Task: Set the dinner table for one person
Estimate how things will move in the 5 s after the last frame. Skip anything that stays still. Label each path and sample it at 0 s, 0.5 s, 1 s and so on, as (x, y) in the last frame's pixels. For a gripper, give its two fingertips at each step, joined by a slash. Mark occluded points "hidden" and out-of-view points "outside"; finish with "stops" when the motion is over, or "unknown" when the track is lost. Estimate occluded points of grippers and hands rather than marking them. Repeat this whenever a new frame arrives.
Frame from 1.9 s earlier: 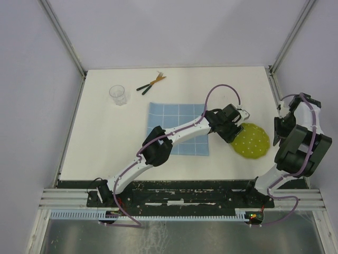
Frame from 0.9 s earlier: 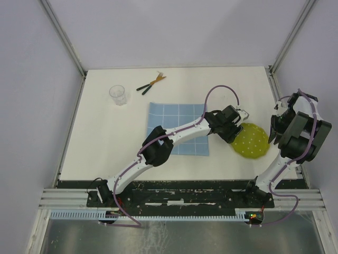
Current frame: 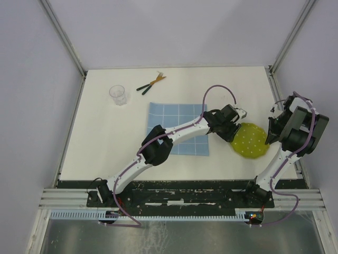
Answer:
green dotted plate: (250, 140) (245, 138) (241, 134) (235, 128) (231, 125) (223, 124) (210, 126) stops
blue checked placemat: (178, 129) (178, 129) (178, 129) (178, 129) (178, 129) (176, 129) (172, 130) stops
robot's left gripper: (228, 138)/(232, 141) (229, 136)/(229, 136) (224, 134)/(224, 134) (218, 129)/(218, 129) (213, 127)/(213, 127) (208, 126)/(208, 126) (214, 132)/(214, 132) (207, 122)/(210, 123) (172, 105)/(179, 109) (175, 125)/(183, 128) (188, 128)/(194, 130)
robot's right gripper: (267, 144)/(267, 144) (264, 146)/(264, 146) (260, 140)/(260, 140) (253, 132)/(254, 132) (248, 127)/(249, 127) (242, 124)/(242, 124) (226, 123)/(226, 123) (225, 123)/(225, 123) (227, 120)/(230, 119) (231, 114)/(234, 113) (232, 117)/(235, 117)

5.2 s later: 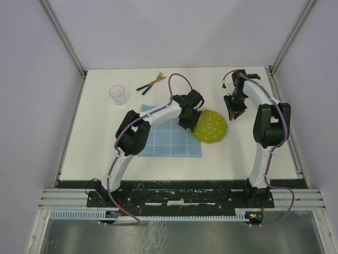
green dotted plate: (208, 126) (208, 134) (208, 137) (206, 137) (203, 136) (201, 134) (200, 134) (198, 133) (195, 131) (185, 129) (174, 128)
robot's left gripper: (187, 129)/(193, 131) (194, 125)/(194, 125) (194, 125)/(194, 125) (192, 124)/(192, 124) (189, 123)/(189, 123) (187, 122)/(187, 122) (187, 122)/(187, 122) (186, 122)/(186, 122) (184, 119)/(184, 119) (169, 118)/(169, 118) (161, 115)/(161, 115)
robot's right gripper: (231, 119)/(234, 119) (231, 120)/(234, 120) (232, 122)/(235, 122) (229, 124)/(232, 123) (224, 133)/(227, 133) (219, 131)/(222, 131) (215, 130)/(218, 130) (215, 133)/(215, 133) (213, 125)/(213, 125) (198, 127)/(198, 127) (190, 123)/(190, 123)

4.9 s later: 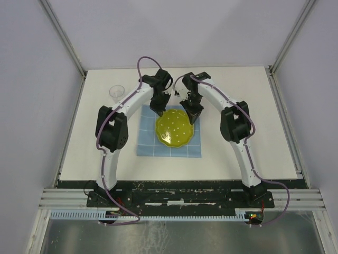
robot's left gripper: (162, 116)/(162, 116) (157, 117)/(157, 117) (156, 118)/(156, 118) (156, 118)/(156, 118) (153, 116)/(158, 118) (142, 88)/(152, 90) (116, 84)/(126, 85) (108, 88)/(116, 88) stops
robot's right gripper: (191, 123)/(191, 123) (186, 124)/(186, 124) (185, 124)/(185, 124) (185, 124)/(185, 124) (182, 126)/(185, 124) (189, 108)/(193, 104) (198, 97)/(202, 95) (245, 113)/(250, 112) (271, 125)/(276, 123) (271, 126)/(277, 125) (268, 125)/(274, 124)

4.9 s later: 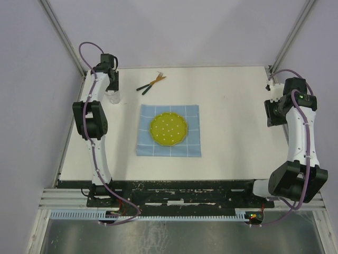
clear drinking glass: (112, 94) (112, 94) (112, 94) (115, 91) (122, 94) (145, 89) (176, 94) (183, 101) (192, 108) (191, 108) (188, 107)
robot's left gripper: (108, 91)/(114, 91) (102, 86)/(110, 87) (100, 92)/(108, 92) (108, 91)/(108, 91) (118, 94)/(118, 94) (141, 89)/(141, 89) (170, 92)/(171, 93) (181, 100)/(181, 100) (188, 107)/(188, 107) (186, 106)/(186, 106) (183, 105)/(183, 105)
robot's right gripper: (269, 125)/(274, 124) (266, 125)/(272, 124) (266, 126)/(272, 126) (268, 127)/(274, 126) (268, 127)/(273, 126) (264, 127)/(270, 126) (261, 126)/(267, 126) (262, 126)/(268, 126) stops

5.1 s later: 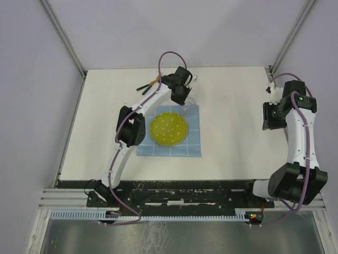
robot's left gripper: (183, 105)/(183, 105) (183, 105)/(183, 105) (183, 105)/(183, 105) (185, 105)/(185, 105) (183, 104)/(187, 107) (177, 100)/(185, 104) (142, 75)/(152, 78) (136, 83)/(143, 86) (133, 87)/(140, 90) (133, 87)/(140, 90) (136, 87)/(140, 89)

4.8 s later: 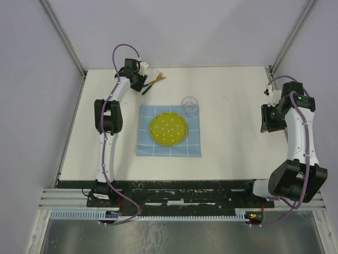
gold knife with dark handle: (151, 84) (147, 78) (147, 82) (145, 87) stops
robot's left gripper: (134, 86)/(141, 89) (139, 88)/(139, 88) (139, 93)/(139, 93) (138, 90)/(138, 90) (136, 92)/(137, 93) (141, 92)/(146, 94) (143, 90)/(149, 92) (143, 83)/(150, 86) (148, 82)/(156, 85) (150, 84)/(157, 86) (150, 85)/(154, 86)

